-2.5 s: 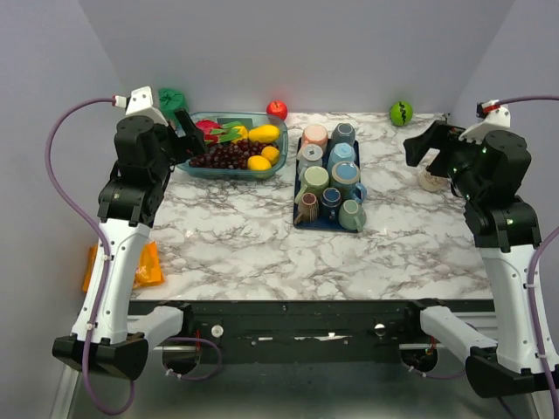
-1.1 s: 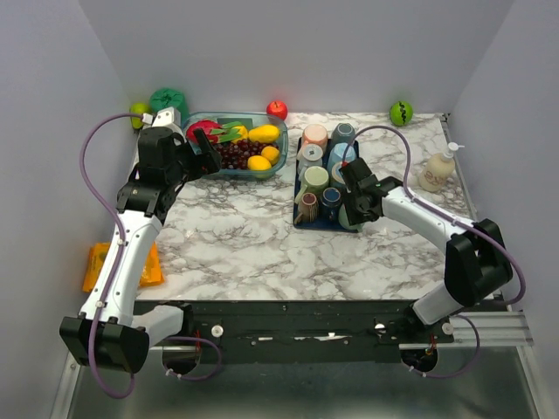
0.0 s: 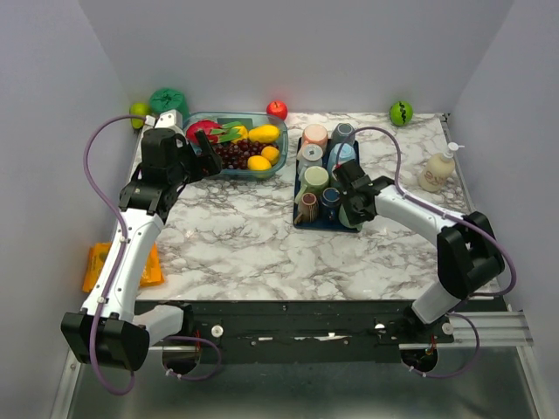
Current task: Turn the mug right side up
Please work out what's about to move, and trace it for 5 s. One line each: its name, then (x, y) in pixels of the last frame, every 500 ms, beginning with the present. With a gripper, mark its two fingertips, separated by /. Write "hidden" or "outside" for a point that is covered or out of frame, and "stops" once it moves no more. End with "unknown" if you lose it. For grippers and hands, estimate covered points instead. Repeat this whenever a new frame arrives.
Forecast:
sage green round mug: (351, 215) (339, 189) (324, 158) (308, 128) (305, 123) (308, 119) (308, 115) (312, 119) (282, 128) (226, 173) hidden
robot's left gripper: (192, 166)/(220, 158) (199, 175)/(226, 168) (254, 176)/(271, 183) (294, 161)/(300, 172) (305, 149)/(304, 155) (306, 150)/(306, 150) (307, 144)/(307, 145) (307, 146)/(307, 146) (279, 151)/(280, 151) (223, 201)/(224, 201) (196, 218)/(197, 218)
robot's right gripper: (358, 220)/(358, 220) (351, 203)/(351, 203) (332, 172)/(332, 172) (313, 149)/(313, 149) (309, 149)/(309, 149) (309, 146)/(309, 146) (307, 144)/(307, 144) (309, 147)/(309, 146) (309, 172)/(325, 172) (328, 183)/(355, 188) (324, 191)/(352, 195)

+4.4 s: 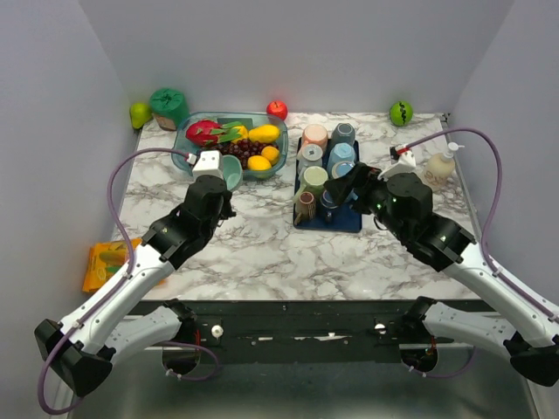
dark blue mug: (330, 203) (330, 203) (330, 203) (330, 203) (330, 203) hidden hidden hidden hidden hidden (305, 155)
robot's left gripper: (227, 196)/(228, 195) (198, 217)/(199, 217) (193, 223)/(194, 223) (184, 227)/(201, 219) (173, 209)/(199, 194) (193, 203)/(219, 192) (196, 201)/(221, 191) (196, 201)/(222, 191) (196, 201)/(222, 191) (204, 198)/(229, 190) (251, 184)/(268, 186)
robot's right gripper: (327, 182)/(353, 187) (324, 190)/(352, 194) (320, 196)/(348, 199) (317, 208)/(346, 210) (316, 212)/(345, 211) (326, 218)/(340, 218) (330, 214)/(338, 214) (328, 211)/(335, 211) (332, 211)/(332, 211) (335, 199)/(335, 199) (319, 181)/(319, 181)

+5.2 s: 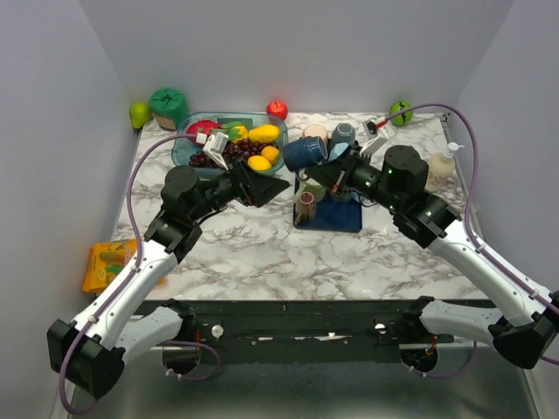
dark blue mug: (305, 155) (302, 134) (303, 128) (306, 127) (303, 128) (276, 143) (236, 173) (232, 180) hidden hidden (212, 195)
robot's left gripper: (274, 177)/(287, 181) (290, 155)/(296, 158) (295, 149)/(296, 149) (298, 145)/(298, 145) (298, 146)/(298, 146) (280, 155)/(280, 155) (232, 191)/(232, 191) (217, 209)/(217, 209) (215, 205)/(215, 205) (208, 205)/(225, 202) (205, 183)/(233, 178)
robot's right gripper: (309, 170)/(309, 170) (304, 150)/(304, 150) (303, 149)/(303, 149) (302, 149)/(302, 149) (304, 150)/(304, 150) (311, 161)/(319, 162) (313, 178)/(338, 185) (310, 188)/(336, 194) (309, 196)/(336, 201) (306, 204)/(333, 207) (292, 210)/(319, 208)

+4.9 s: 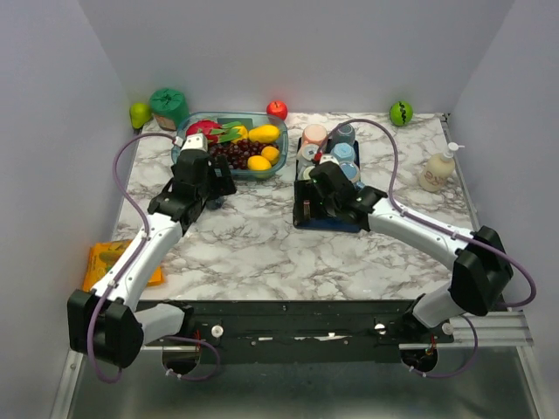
brown striped mug: (307, 207) (307, 207) hidden hidden hidden hidden (304, 207) (295, 205) (293, 210) (277, 204) (267, 193)
robot's left gripper: (204, 186)/(232, 180) (210, 182)/(238, 178) (212, 183)/(240, 180) (213, 186)/(240, 182) (213, 186)/(240, 183) (212, 187)/(240, 184) (222, 186)/(248, 185) (233, 186)/(256, 187) (241, 200)/(263, 201) (253, 214)/(275, 220) (252, 204)/(269, 210)
robot's right gripper: (295, 211)/(322, 208) (296, 215)/(323, 219) (303, 217)/(323, 221) (310, 217)/(318, 218) (311, 215)/(315, 215) (312, 216)/(314, 216) (308, 204)/(310, 204) (300, 201)/(301, 201) (299, 206)/(301, 206) (285, 200)/(286, 201) (277, 188)/(278, 189)

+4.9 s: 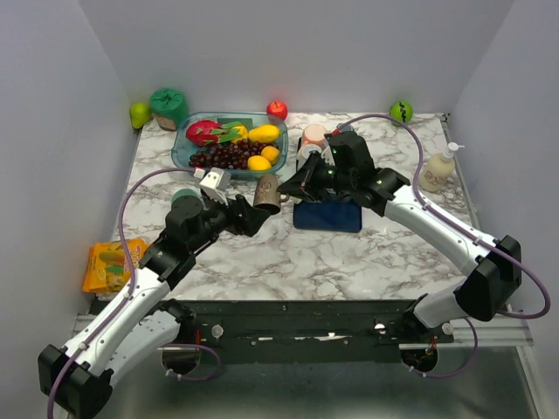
brown striped mug: (268, 194) (262, 188) (258, 191) (257, 201) (245, 198) (241, 190) (236, 188) stops
robot's left gripper: (251, 205)/(270, 212) (253, 189)/(253, 189) (249, 191)/(249, 191) (249, 201)/(249, 201) (237, 199)/(237, 199) (231, 188)/(232, 188) (226, 183)/(237, 186) (216, 159)/(237, 163) (207, 179)/(237, 183) (208, 182)/(237, 186) (209, 188)/(237, 192)
robot's right gripper: (280, 190)/(280, 191) (273, 188)/(274, 189) (273, 191)/(284, 199) (300, 192)/(322, 200) (314, 202)/(342, 208) (312, 206)/(341, 211) (311, 206)/(340, 210) (308, 198)/(336, 204) (301, 190)/(326, 200) (302, 190)/(325, 200) (314, 199)/(327, 201)

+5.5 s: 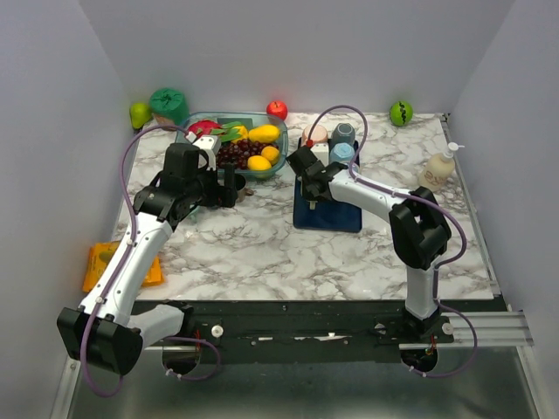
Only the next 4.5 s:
pale yellow-green mug: (314, 186) (312, 186) (307, 186) (294, 186) (284, 183) (280, 176) (280, 171) (286, 171) (291, 171) (286, 188)
robot's left gripper: (209, 191)/(237, 194) (208, 192)/(237, 196) (211, 193)/(239, 197) (224, 197)/(249, 200) (246, 206)/(264, 204) (256, 188)/(269, 183) (276, 192)/(295, 196) (279, 186)/(295, 189) (281, 189)/(284, 190) (282, 196)/(284, 197)
robot's right gripper: (312, 194)/(318, 194) (312, 195)/(316, 194) (310, 194)/(313, 194) (300, 191)/(304, 192) (277, 185)/(279, 187) (271, 173)/(271, 173) (274, 175)/(274, 175) (277, 174)/(277, 174) (278, 174)/(278, 174) (280, 180)/(282, 181)

